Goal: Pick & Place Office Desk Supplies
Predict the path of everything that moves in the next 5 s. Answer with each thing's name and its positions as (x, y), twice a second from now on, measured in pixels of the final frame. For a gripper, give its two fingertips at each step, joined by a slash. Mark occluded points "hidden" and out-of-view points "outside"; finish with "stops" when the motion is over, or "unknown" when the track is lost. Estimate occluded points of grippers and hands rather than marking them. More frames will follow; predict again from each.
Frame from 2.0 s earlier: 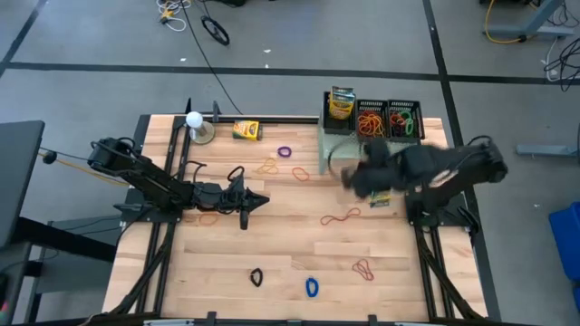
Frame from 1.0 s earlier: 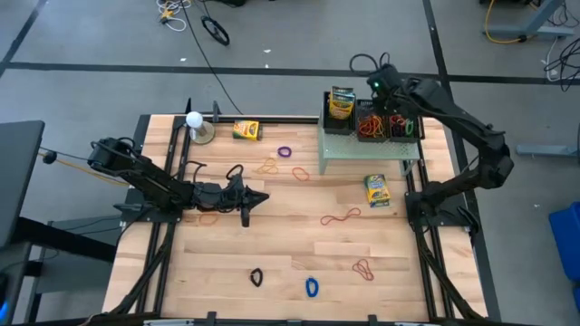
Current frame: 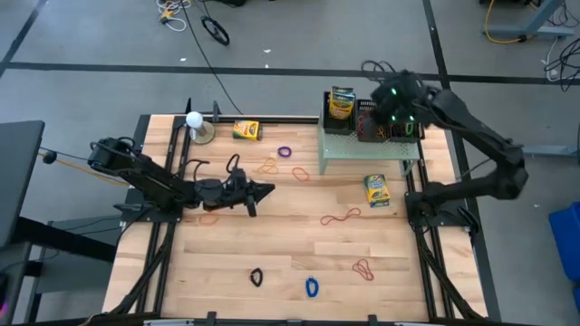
purple hair tie: (285, 151) (285, 151) (285, 151) (285, 151) (285, 151) hidden hidden hidden hidden (284, 175) (296, 201)
robot's left gripper: (275, 186)/(275, 186) (282, 167)/(282, 167) (262, 169)/(262, 169) (256, 182)/(257, 182) (260, 171)/(262, 173) (267, 151)/(270, 152) (280, 141)/(283, 144) (278, 145)/(282, 149) (272, 154)/(272, 154) (282, 169)/(282, 169) (295, 194)/(295, 194)
robot's right gripper: (365, 116)/(368, 114) (353, 147)/(354, 146) (346, 162)/(346, 162) (344, 163)/(344, 163) (332, 166)/(333, 166) (337, 168)/(337, 168) (337, 165)/(337, 165) (338, 163)/(338, 163) (338, 163)/(338, 163) (330, 181)/(330, 181) (308, 201)/(312, 199)

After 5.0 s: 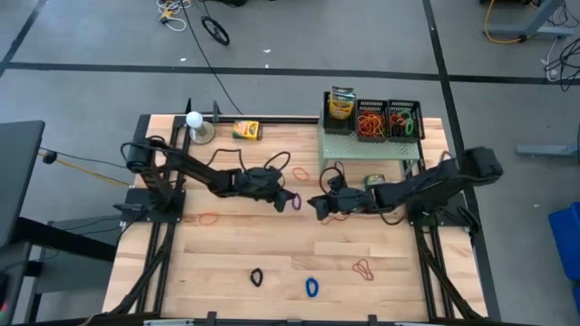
purple hair tie: (296, 201) (300, 200) (307, 198) (325, 185) (371, 143) (395, 119) hidden hidden hidden (408, 129) (408, 129)
robot's left gripper: (295, 194)/(295, 194) (300, 196)/(300, 196) (299, 193)/(300, 195) (294, 177)/(297, 181) (295, 176)/(297, 180) (295, 177)/(297, 181) (295, 178)/(297, 181) (295, 178)/(297, 181) (294, 178)/(296, 182) (295, 177)/(296, 182) (300, 193)/(300, 194)
robot's right gripper: (308, 201)/(312, 199) (302, 204)/(305, 202) (305, 202)/(306, 201) (323, 191)/(324, 190) (384, 138)/(386, 138) (409, 120)/(411, 120) (410, 123)/(414, 123) (401, 120)/(409, 119) (370, 141)/(371, 140) (357, 193)/(358, 192) (358, 242)/(359, 241)

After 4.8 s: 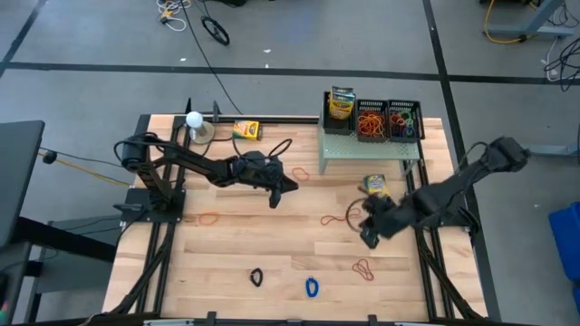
red rubber band: (362, 269) hidden (362, 269) (362, 268) (360, 264) (354, 209) hidden (372, 125) stops
robot's left gripper: (298, 185)/(298, 187) (299, 197)/(299, 197) (292, 201)/(292, 201) (292, 201)/(292, 202) (292, 201)/(292, 202) (292, 199)/(292, 199) (293, 195)/(293, 195) (293, 193)/(293, 193) (293, 192)/(293, 193) (293, 187)/(293, 187) (276, 168)/(276, 168)
robot's right gripper: (359, 226)/(359, 225) (357, 260)/(357, 259) (365, 274)/(371, 268) (366, 273)/(369, 270) (360, 271)/(360, 271) (355, 216)/(355, 216) (372, 125)/(372, 125) (373, 115)/(373, 115) (370, 116)/(379, 114) (367, 118)/(372, 116) (345, 153)/(345, 152)

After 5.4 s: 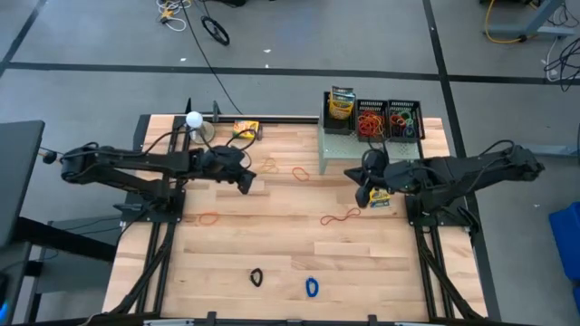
yellow rubber band: (267, 167) (267, 167) (267, 167) (267, 167) (267, 166) (279, 172) (295, 173) (299, 170) (299, 169) (301, 165) (313, 152)
robot's left gripper: (256, 175)/(257, 175) (250, 170)/(252, 171) (261, 163)/(266, 166) (260, 167)/(263, 169) (263, 165)/(263, 165) (278, 171)/(278, 171) (293, 172)/(293, 172) (297, 167)/(297, 167) (297, 168)/(297, 168) (297, 168)/(297, 168) (291, 162)/(293, 168)
robot's right gripper: (344, 172)/(345, 171) (346, 167)/(347, 166) (347, 166)/(347, 165) (347, 166)/(347, 165) (347, 166)/(347, 165) (346, 166)/(346, 166) (323, 182)/(327, 177) (301, 168)/(306, 167) (298, 162)/(301, 162) (299, 158)/(299, 158) (310, 142)/(310, 142)

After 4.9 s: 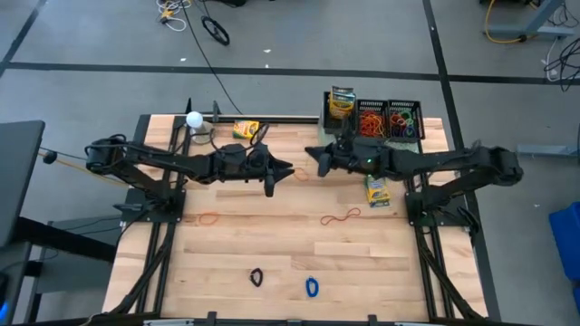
yellow rubber band: (306, 157) (342, 135) (371, 118) (371, 122) (372, 126) (372, 128) (372, 128) (370, 126) stops
robot's left gripper: (293, 165)/(294, 170) (291, 167)/(292, 171) (291, 170)/(292, 170) (288, 165)/(288, 165) (278, 150)/(278, 150) (260, 139)/(261, 140) (252, 135)/(256, 138) (252, 135)/(256, 138) (249, 131)/(253, 135) (250, 133)/(252, 137) (253, 135)/(254, 142)
robot's right gripper: (305, 148)/(305, 148) (344, 110)/(344, 110) (369, 101)/(369, 100) (369, 115)/(375, 114) (365, 109)/(379, 107) (362, 120)/(377, 117) (354, 129)/(370, 128) (363, 121)/(378, 120) (366, 131)/(376, 128) (345, 144)/(346, 143) (341, 145)/(341, 144)

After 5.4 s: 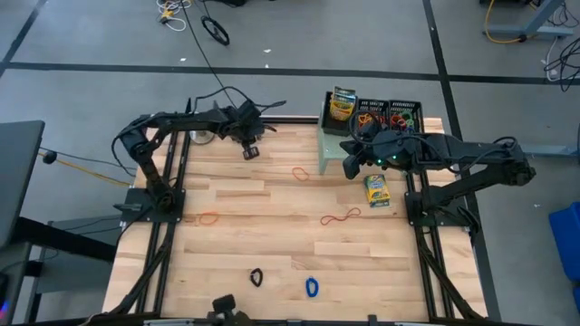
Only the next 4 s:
yellow crayon box: hidden hidden (245, 131) (246, 136) hidden hidden (284, 192) (286, 197) (288, 202)
robot's left gripper: (254, 140)/(254, 140) (254, 137)/(257, 139) (252, 127)/(259, 131) (255, 134)/(255, 135) (256, 153)/(256, 153) (270, 165)/(270, 165) (277, 177)/(277, 184) (276, 174)/(277, 177) (267, 204)/(267, 205)
robot's right gripper: (341, 144)/(341, 144) (341, 144)/(341, 144) (340, 144)/(340, 143) (340, 144)/(340, 143) (340, 144)/(340, 143) (342, 157)/(342, 157) (335, 168)/(335, 168) (334, 174)/(334, 174) (333, 176)/(334, 175)

